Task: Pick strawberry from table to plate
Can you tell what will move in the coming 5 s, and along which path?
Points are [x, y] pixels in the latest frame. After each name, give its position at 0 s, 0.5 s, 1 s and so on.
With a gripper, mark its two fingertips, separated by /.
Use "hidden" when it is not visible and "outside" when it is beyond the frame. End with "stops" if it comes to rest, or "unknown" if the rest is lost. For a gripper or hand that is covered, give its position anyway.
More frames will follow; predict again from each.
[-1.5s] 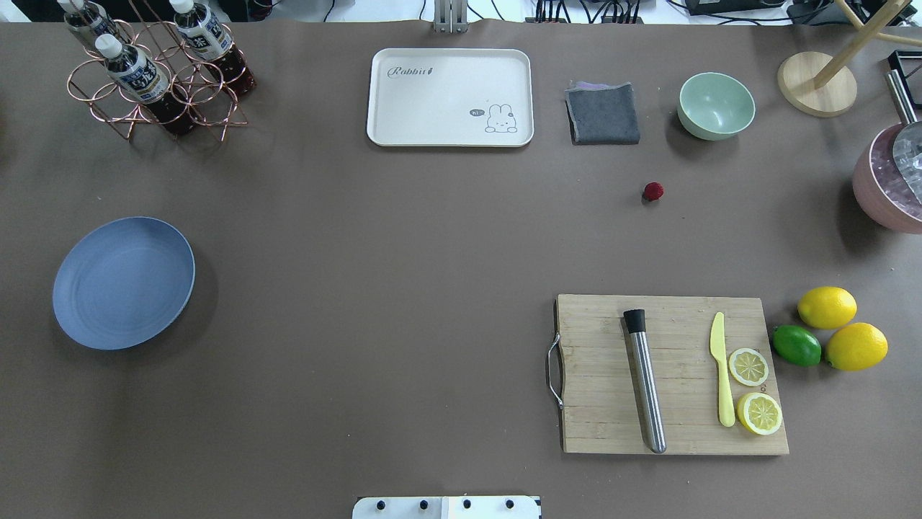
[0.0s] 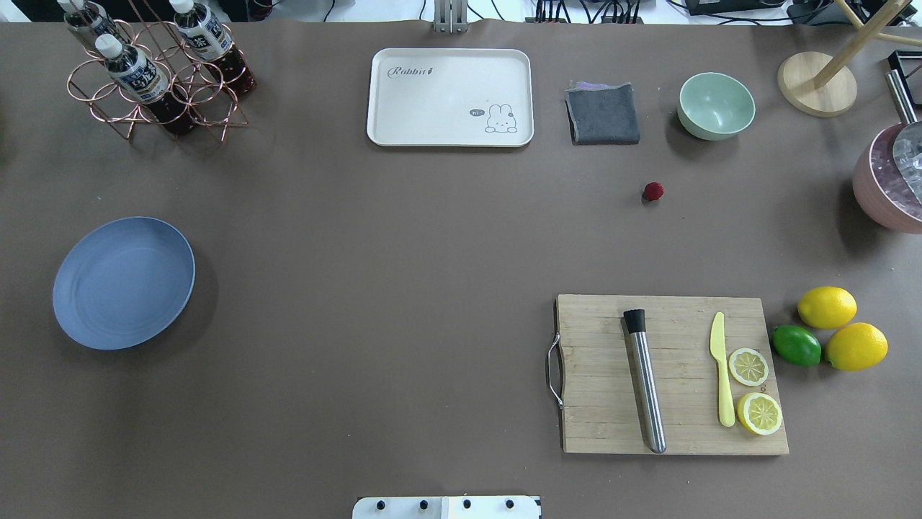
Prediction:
blue round plate: [124, 283] [124, 283] [124, 283] [124, 283] [124, 283] [124, 283] [124, 283] [124, 283] [138, 278] [188, 260] [269, 228]
robot's left gripper: outside outside outside outside outside outside/[25, 195] [36, 225]/[76, 228] [70, 250]/[104, 252] [93, 256]/[106, 257] [121, 246]/[123, 246] [197, 215]/[198, 215]
robot's right gripper: outside outside outside outside outside [905, 150]/outside [876, 166]/outside [870, 176]/outside stops

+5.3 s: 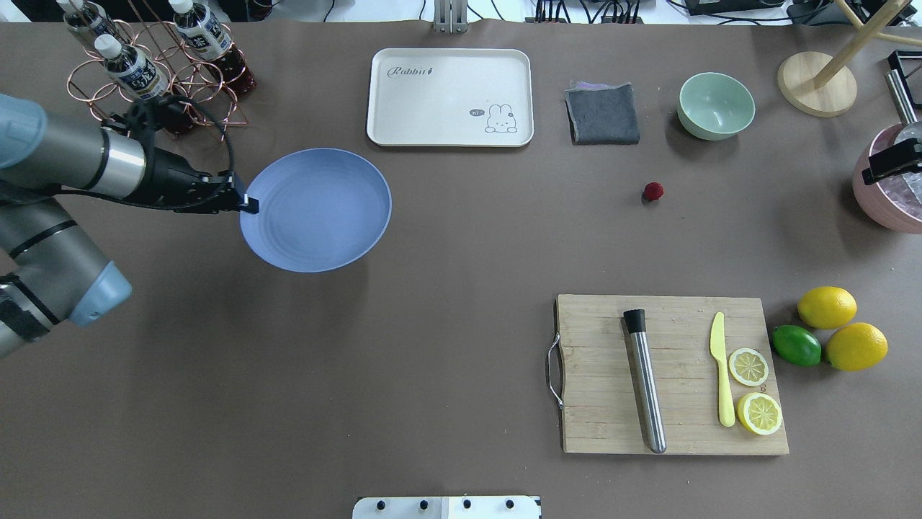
blue round plate: [316, 209] [389, 221] [456, 232] stops
robot's left gripper: [257, 207]/[259, 207] [365, 224]/[367, 223] [397, 226]/[399, 225] [382, 221]/[406, 217] [252, 173]/[298, 168] [57, 131]/[105, 142] outside outside outside stops
robot's right gripper: [869, 177]/outside [868, 178]/outside [866, 176]/outside [863, 174]/outside [838, 164]/[897, 158] [780, 170]/[836, 166] [731, 175]/[786, 175] [666, 176]/[715, 178] [633, 176]/[679, 179] [632, 187]/[673, 188] [638, 190]/[669, 191]

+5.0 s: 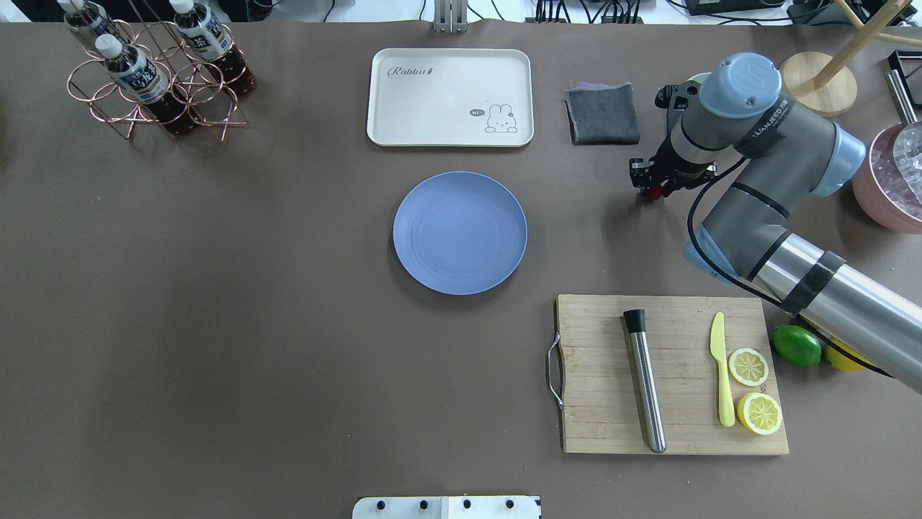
red strawberry: [653, 192] [634, 181] [575, 189] [511, 198] [484, 220] [471, 238] [465, 244] stops
robot's right gripper: [638, 190]/[668, 191] [627, 181]/[645, 183] [568, 169]/[586, 173] [499, 187]/[517, 192] [469, 223]/[487, 227] [463, 239]/[481, 243] [460, 242]/[478, 246] [448, 236]/[492, 246] [464, 202]/[515, 216] [586, 163]/[641, 171] [752, 151]/[813, 148]

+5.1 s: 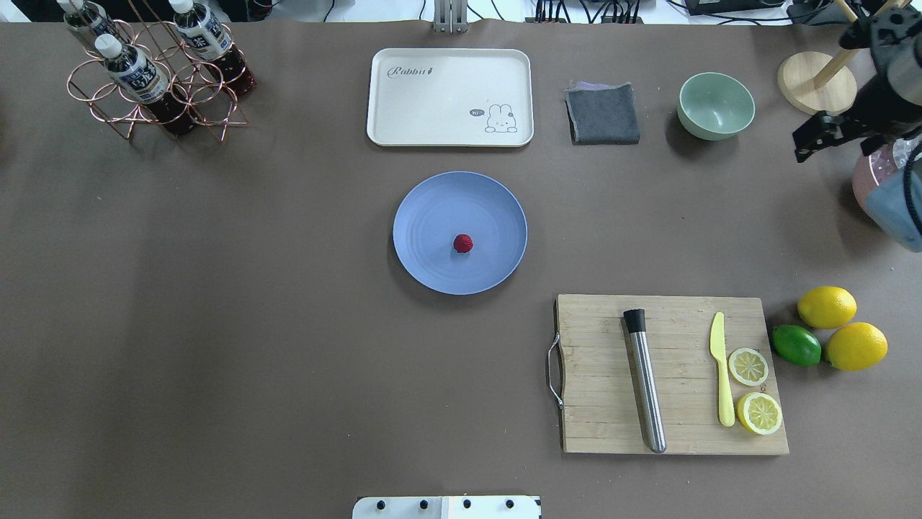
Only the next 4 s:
robot's right gripper: [801, 157]/[863, 150] outside outside outside outside stops

